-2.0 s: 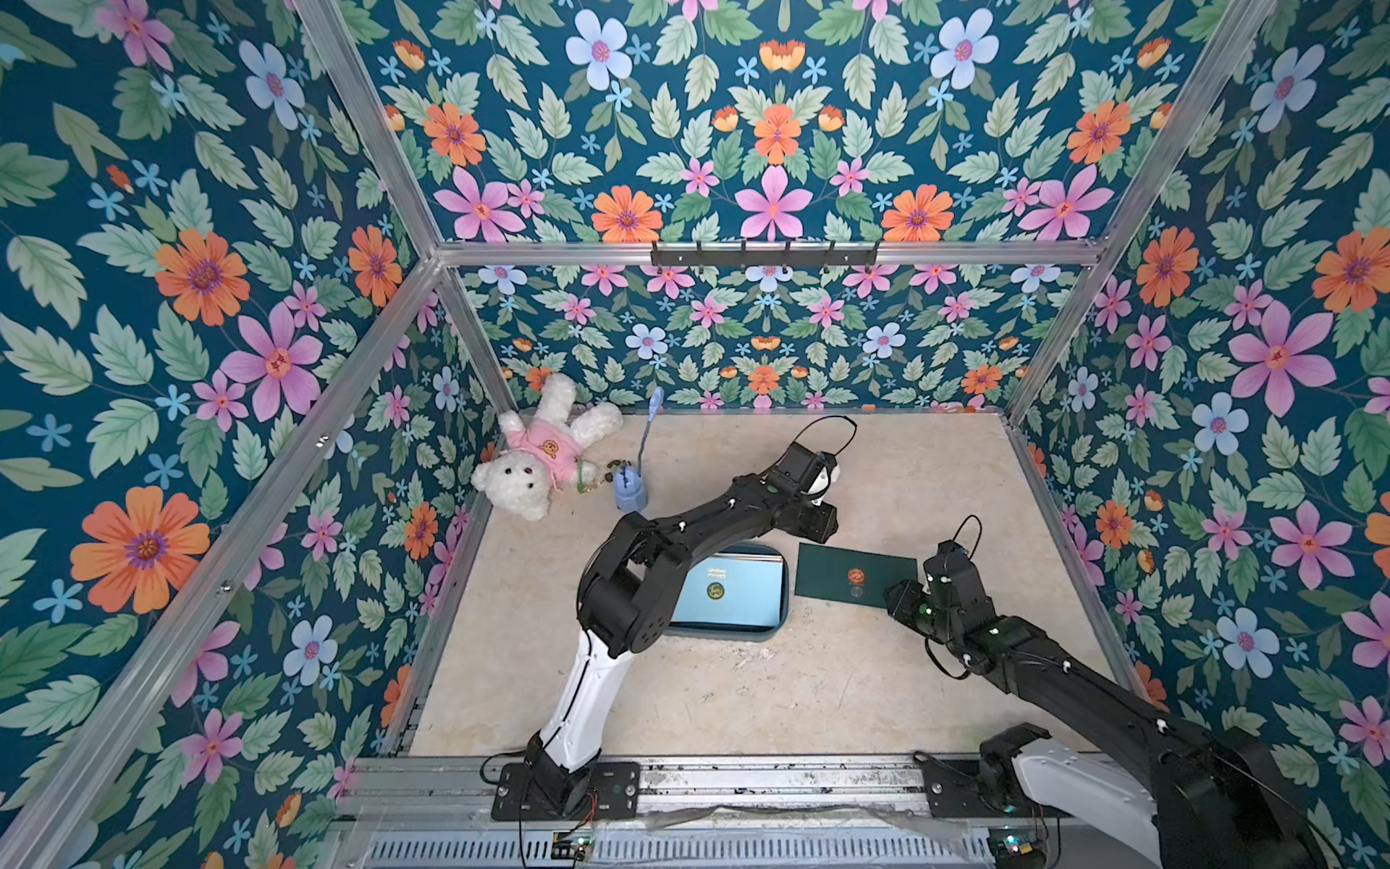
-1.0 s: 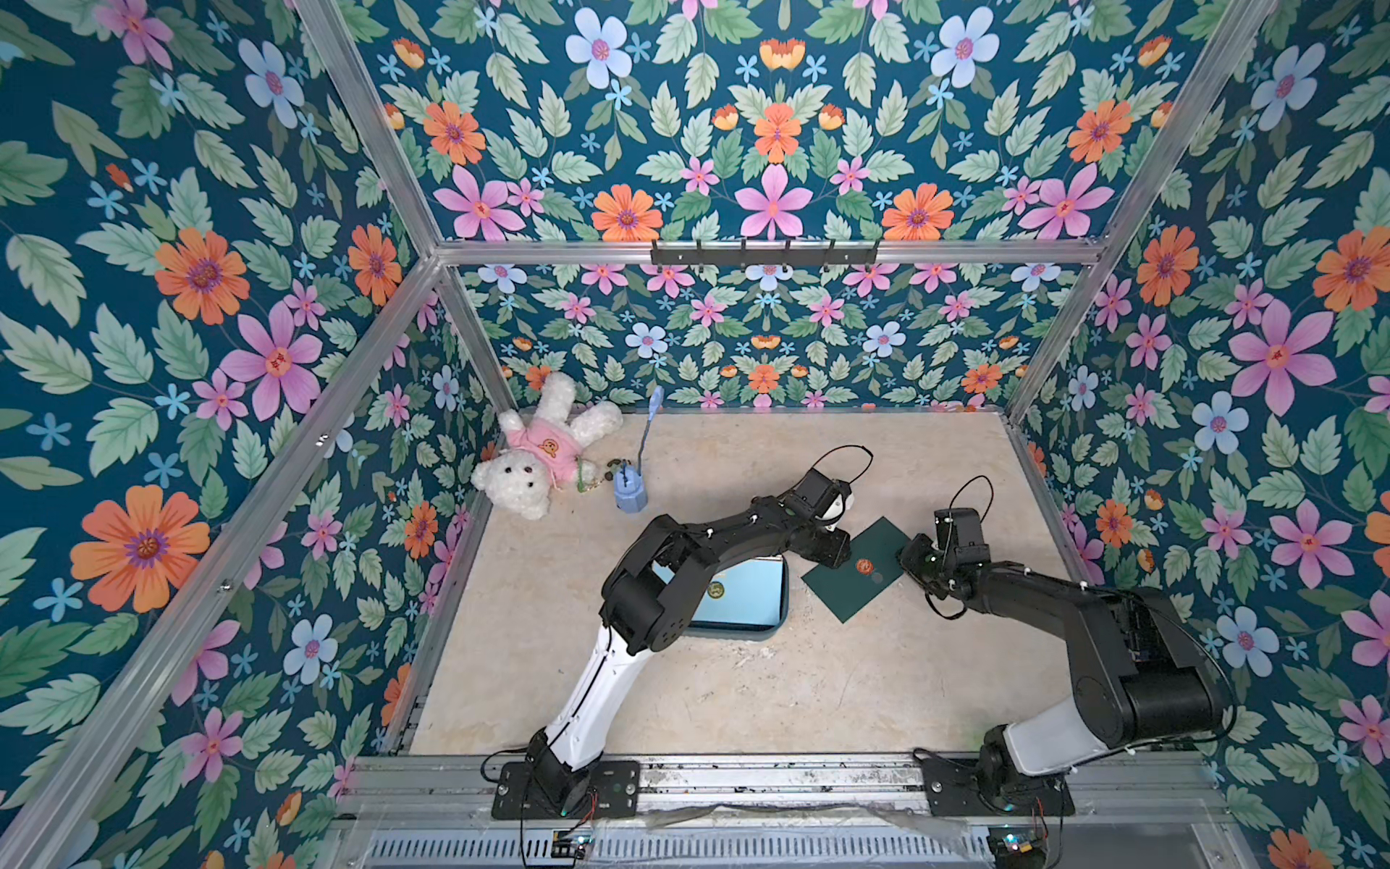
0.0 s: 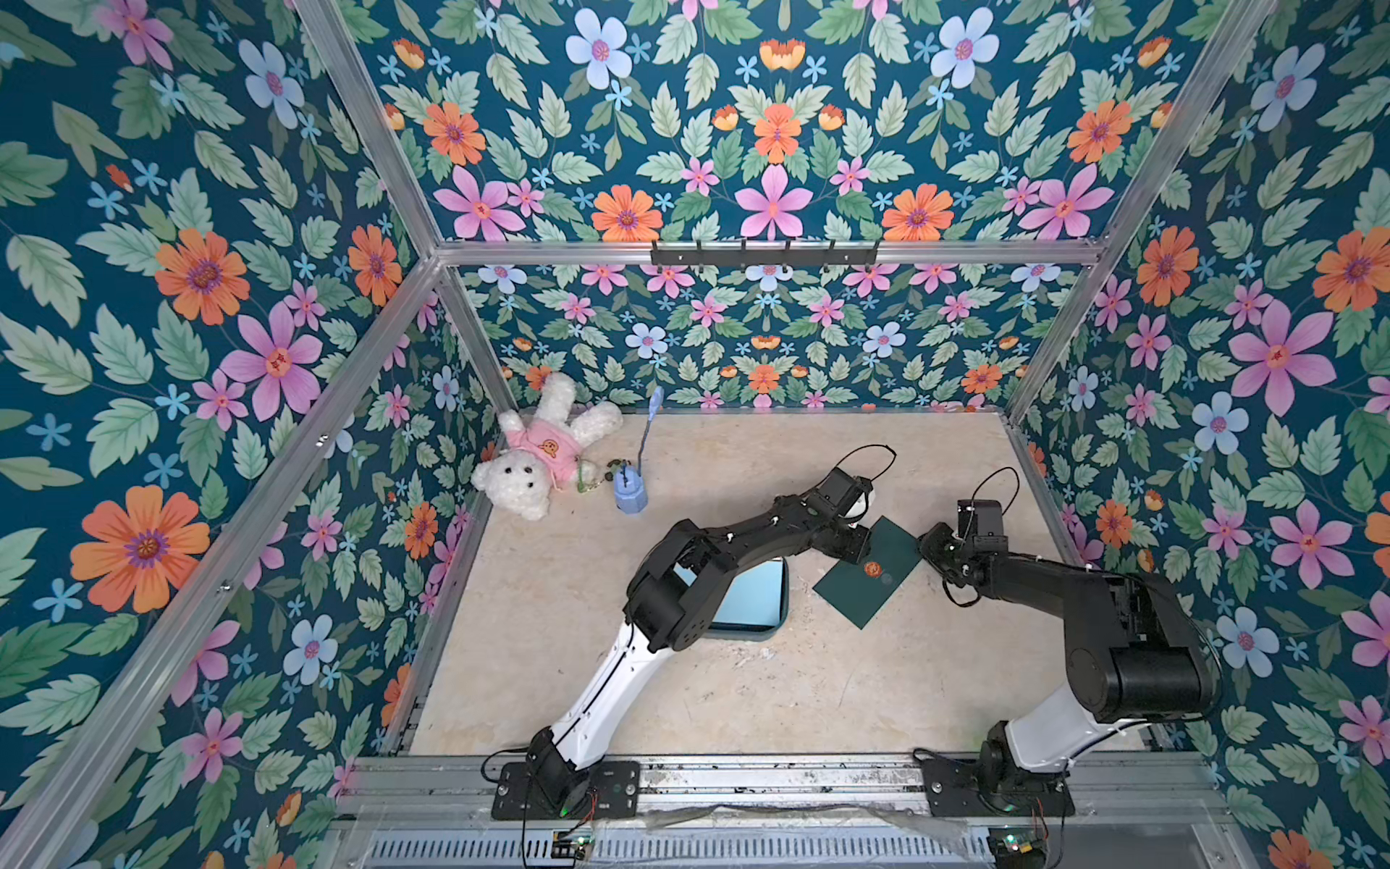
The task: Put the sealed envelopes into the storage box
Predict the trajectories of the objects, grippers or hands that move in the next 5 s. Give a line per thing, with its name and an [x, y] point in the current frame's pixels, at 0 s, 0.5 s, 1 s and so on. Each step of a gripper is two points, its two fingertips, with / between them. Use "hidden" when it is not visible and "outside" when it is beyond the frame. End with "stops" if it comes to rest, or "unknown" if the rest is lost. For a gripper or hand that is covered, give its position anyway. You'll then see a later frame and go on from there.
robot's right gripper: [915, 542]/[931, 555] [901, 539]/[915, 550] [895, 531]/[906, 542] [922, 532]/[937, 544] [916, 532]/[929, 544] [901, 536]/[910, 549] [896, 538]/[899, 557] [900, 532]/[901, 552] [909, 537]/[903, 561] [913, 547]/[899, 574] [901, 540]/[902, 546]

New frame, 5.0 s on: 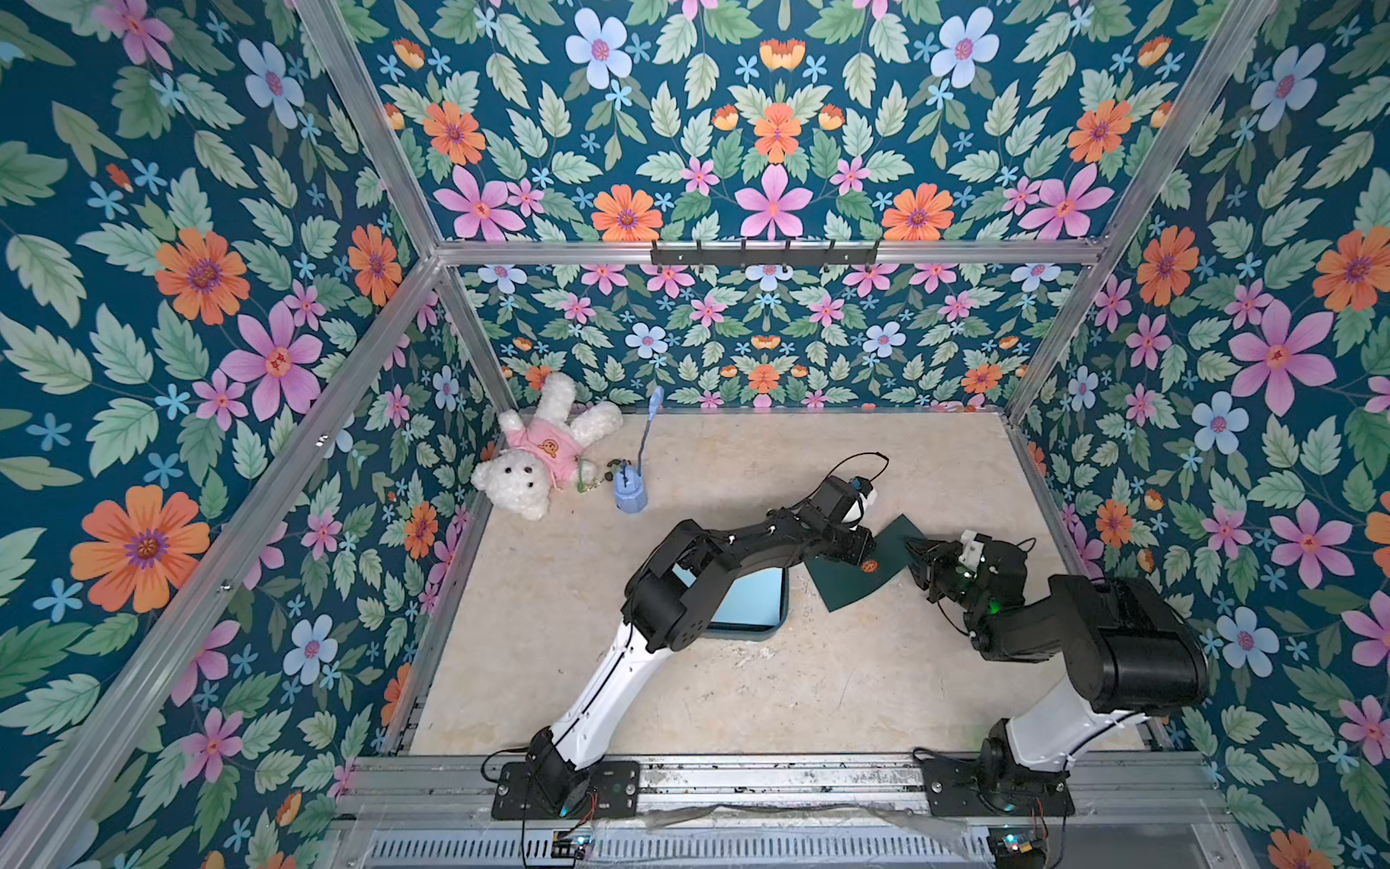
dark green envelope with red seal: [864, 565] [887, 527] [826, 505] [759, 538] [725, 566] [709, 583] [708, 574] [716, 581] stops
robot's left gripper: [863, 545]/[873, 549] [846, 516]/[866, 524] [682, 490]/[706, 492] [606, 537]/[634, 537] [599, 545]/[628, 545] stops
robot's right gripper: [901, 538]/[902, 547] [914, 511]/[914, 512] [840, 468]/[840, 467] [724, 528]/[724, 526] [704, 565]/[703, 564] [709, 590]/[708, 576] [713, 584]/[713, 583] [731, 581]/[730, 580] [732, 602]/[728, 586] stops

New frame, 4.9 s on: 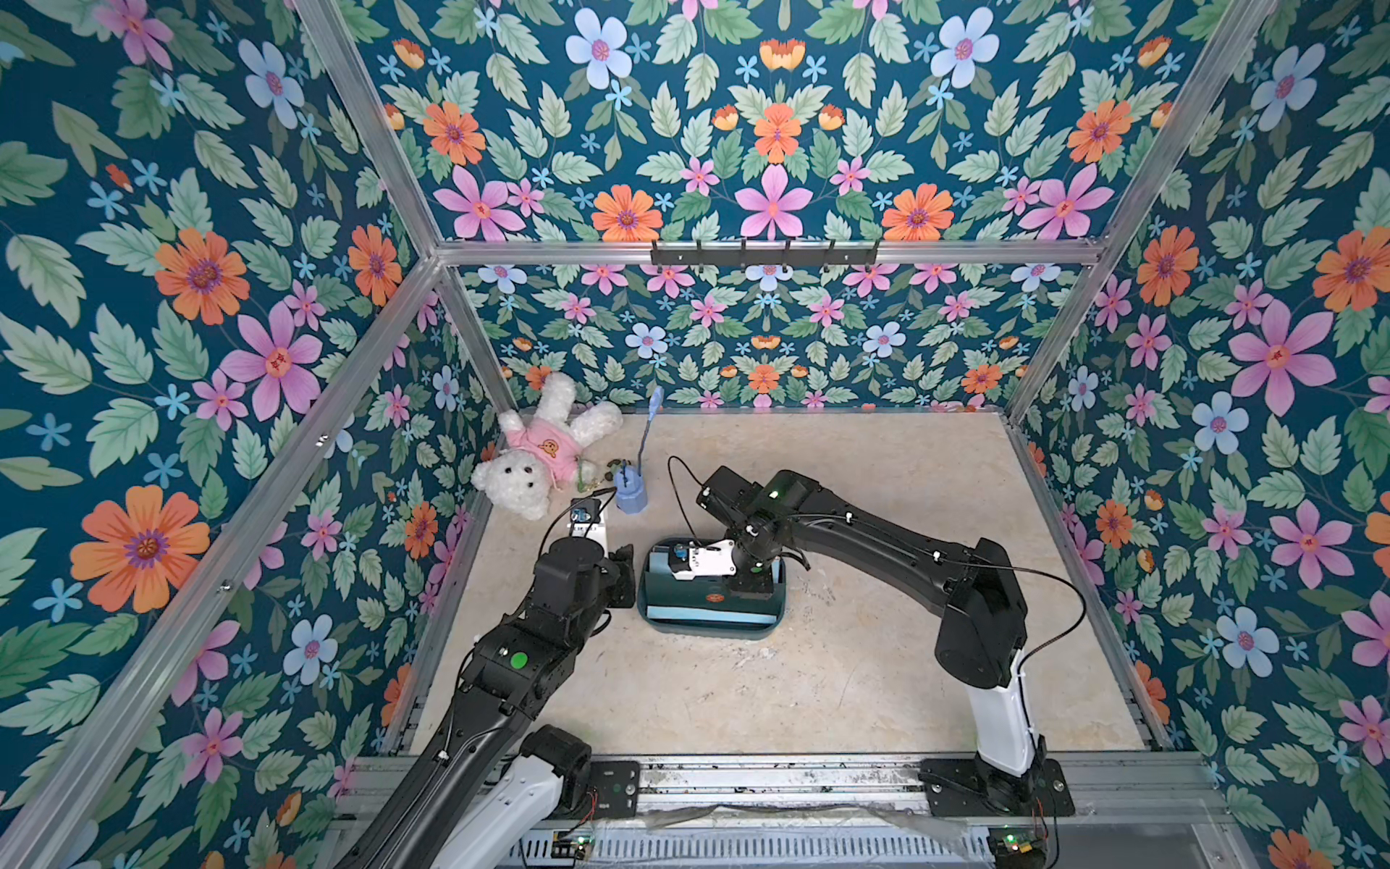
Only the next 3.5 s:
robot's left gripper: [604, 548]/[632, 548] [604, 548]/[633, 549] [605, 546]/[636, 546] [562, 550]/[620, 534] [543, 549]/[596, 538] [542, 536]/[594, 526] stops
robot's right gripper: [730, 592]/[729, 590] [730, 599]/[727, 579] [732, 556]/[737, 533] [864, 506]/[909, 496] [953, 542]/[1002, 553] [973, 544]/[1020, 559] [966, 524]/[1021, 540] [966, 524]/[1021, 540]

